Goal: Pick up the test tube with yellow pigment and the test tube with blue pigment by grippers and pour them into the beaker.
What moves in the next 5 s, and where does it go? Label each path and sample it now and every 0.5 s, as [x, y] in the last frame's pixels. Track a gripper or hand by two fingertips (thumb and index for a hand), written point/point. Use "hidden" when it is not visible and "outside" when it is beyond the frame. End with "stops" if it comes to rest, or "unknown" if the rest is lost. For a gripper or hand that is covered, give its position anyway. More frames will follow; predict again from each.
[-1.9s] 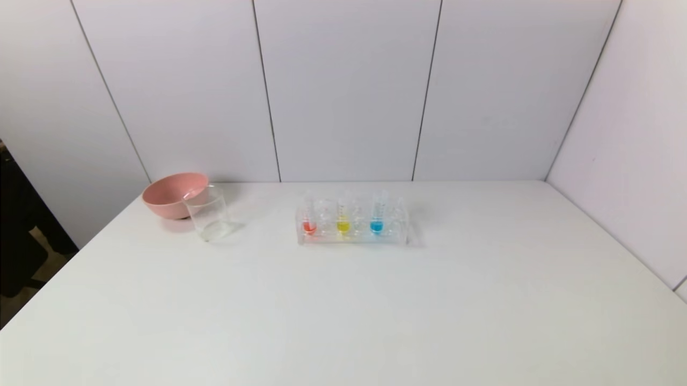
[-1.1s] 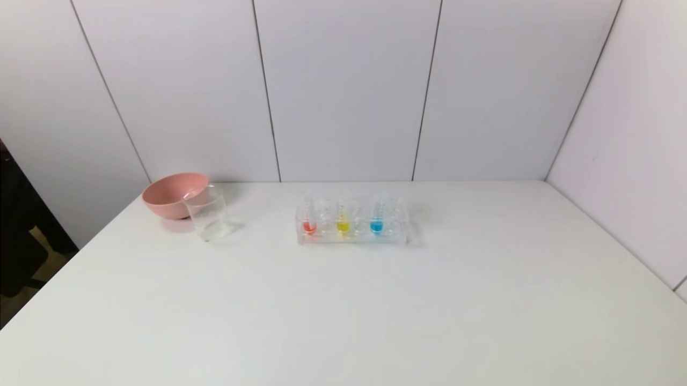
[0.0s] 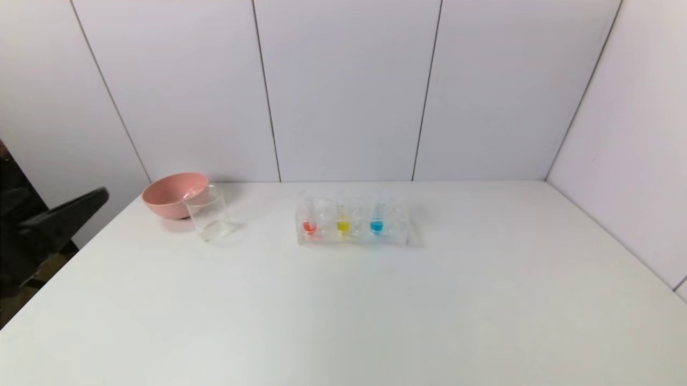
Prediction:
robot's left gripper: [27, 189]/[101, 186] [143, 142]/[202, 135] [228, 155]/[282, 149] [272, 176]/[329, 173] [297, 199]/[352, 197] [309, 205]/[360, 204] [311, 200]/[359, 200] [313, 201]/[359, 200] [308, 195]/[353, 193] stops

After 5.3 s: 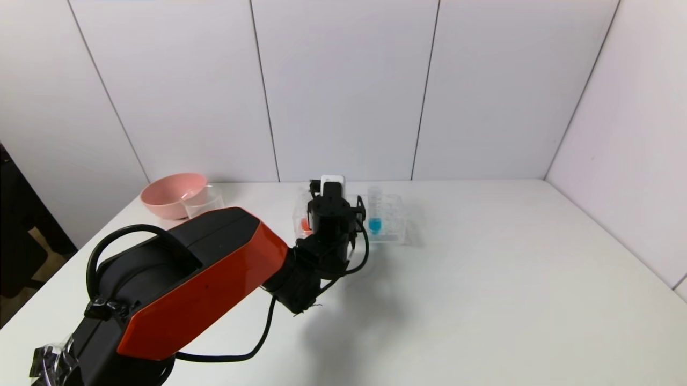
test tube with yellow pigment: hidden hidden hidden hidden hidden hidden hidden [238, 125] [176, 132] [157, 141] [144, 150]
robot's left gripper: [311, 195]/[347, 194] [325, 196]/[336, 195] [326, 195]/[337, 195] [325, 187]/[337, 187] [328, 171]/[341, 170] [331, 152]/[345, 152] [300, 130]/[315, 129] [233, 107]/[249, 105] [167, 114]/[182, 113] [137, 126]/[152, 125] [133, 138]/[148, 137]

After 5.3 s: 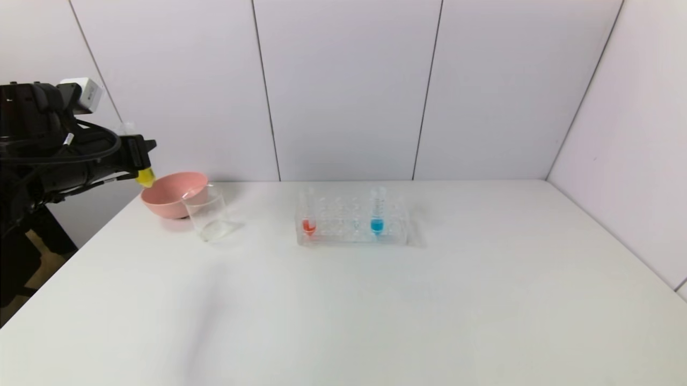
test tube with yellow pigment: [137, 155] [135, 146] [146, 144] [141, 154] [136, 164] [136, 173] [140, 181] [146, 181] [152, 180] [160, 177] [162, 176]
robot's left gripper: [132, 138]/[147, 137] [134, 128]/[148, 129] [147, 127]/[159, 131] [149, 129]/[158, 136] [150, 145]/[154, 156] [154, 168]/[154, 179] [154, 174]/[155, 185] [160, 174]/[161, 186] [163, 174]/[163, 186] [168, 171]/[168, 182] [170, 168]/[170, 179]

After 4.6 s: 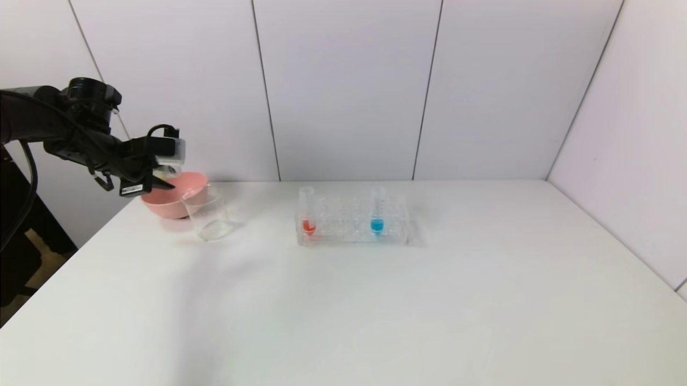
test tube with yellow pigment: [161, 176] [163, 176] [165, 176] [166, 177] [166, 179] [166, 182] [166, 185] [167, 186] [169, 188] [173, 190] [178, 192]
robot's left gripper: [168, 169]/[169, 180] [170, 168]/[169, 179] [172, 167]/[171, 179] [173, 169]/[172, 180] [171, 172]/[170, 184] [169, 177]/[168, 189] [166, 180]/[165, 192] [165, 180]/[164, 191] [166, 181]/[165, 192] [168, 182]/[167, 194] [171, 184]/[169, 195]

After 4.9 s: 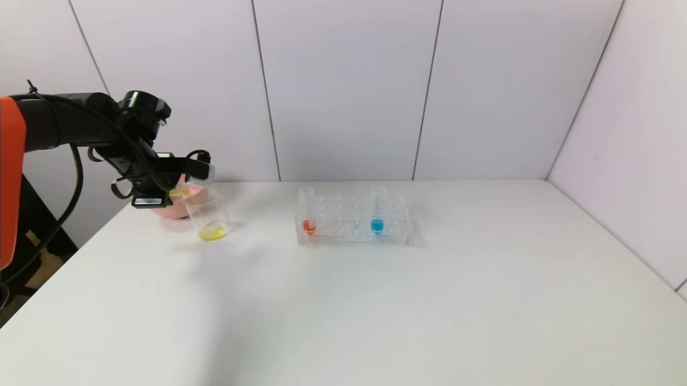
test tube with yellow pigment: [177, 192] [180, 192] [181, 190] [181, 186] [182, 184] [182, 184] [170, 171] [145, 143] [150, 156] [155, 168] [161, 180]
robot's left gripper: [170, 184]/[168, 195] [172, 184]/[171, 195] [172, 182]/[171, 194] [172, 176]/[171, 187] [171, 174]/[169, 185] [171, 174]/[169, 186] [171, 166]/[175, 177] [148, 133]/[159, 139] [144, 150]/[157, 152] [151, 160]/[163, 161] [152, 163]/[168, 164]

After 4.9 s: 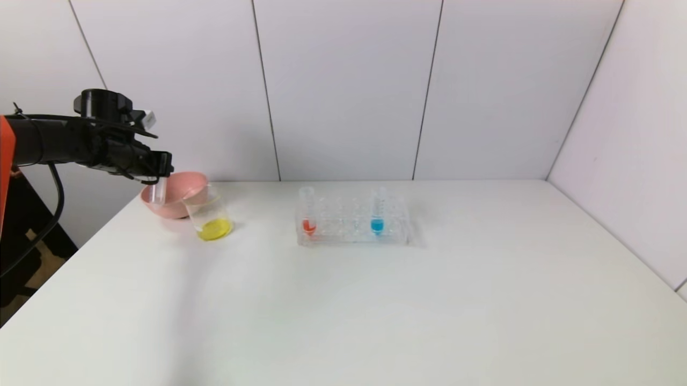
test tube with yellow pigment: [160, 179] [167, 186] [174, 193] [178, 197] [178, 197] [178, 197] [178, 197] [178, 197] hidden [178, 197] [178, 197]
human hand: outside outside outside [7, 154]/[14, 164] outside outside [4, 150]/[10, 157] [3, 152]/[9, 159] [6, 153]/[11, 160] [10, 159]/[18, 168] [13, 165]/[22, 176]
robot's left gripper: [153, 163]/[167, 164] [137, 156]/[177, 158] [107, 127]/[159, 130] [86, 100]/[147, 103] [36, 114]/[113, 114] [22, 124]/[103, 118] [88, 161]/[159, 160] [172, 181]/[235, 190] [240, 185]/[299, 192] [295, 195]/[349, 200] [321, 206]/[372, 212]

